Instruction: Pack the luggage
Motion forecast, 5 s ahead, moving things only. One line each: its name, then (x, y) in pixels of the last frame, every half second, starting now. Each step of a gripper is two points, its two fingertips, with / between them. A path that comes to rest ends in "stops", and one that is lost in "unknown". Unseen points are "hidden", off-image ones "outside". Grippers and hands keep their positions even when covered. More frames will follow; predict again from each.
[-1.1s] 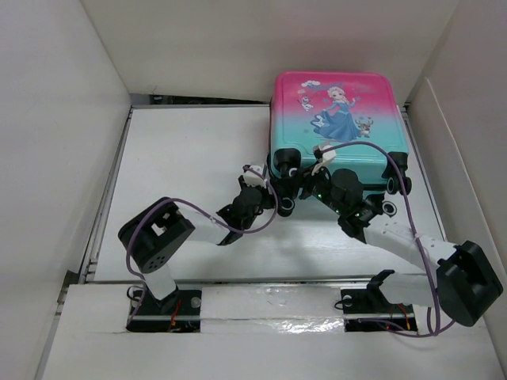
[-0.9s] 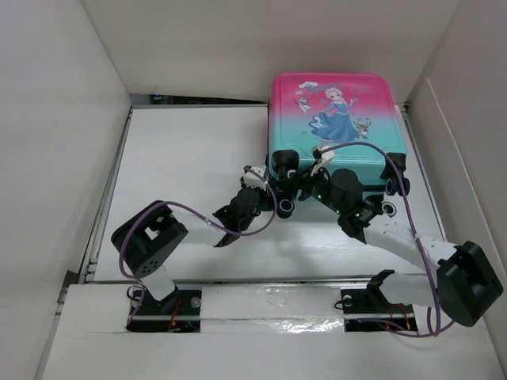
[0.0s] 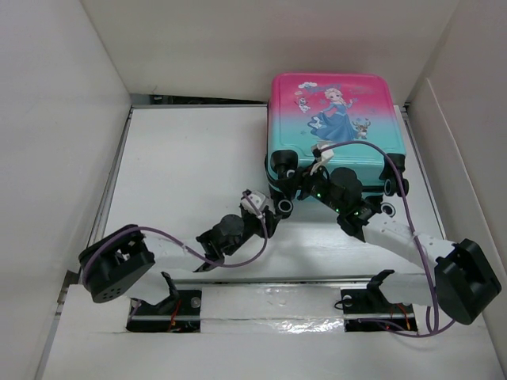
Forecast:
pink and teal child's suitcase: (337, 140) (337, 140) (337, 140) (337, 140) (338, 140) (337, 140) (337, 140) (337, 141) (336, 145) (335, 148) (325, 153)
robot's left gripper: (269, 205)/(281, 213) (277, 191)/(289, 197) (279, 187)/(290, 192) (280, 186)/(283, 187) (281, 188)/(283, 189) (276, 197)/(283, 200) (280, 188)/(291, 193) (284, 190)/(287, 191) (269, 190)/(273, 191) (260, 178)/(263, 179) (219, 165)/(240, 162)
robot's right gripper: (275, 180)/(286, 174) (274, 180)/(285, 174) (274, 180)/(285, 174) (275, 179)/(287, 174) (276, 180)/(287, 175) (276, 181)/(287, 175) (276, 181)/(287, 175) (276, 180)/(287, 175) (280, 187)/(291, 181) (280, 200)/(290, 191) (267, 199)/(278, 189)

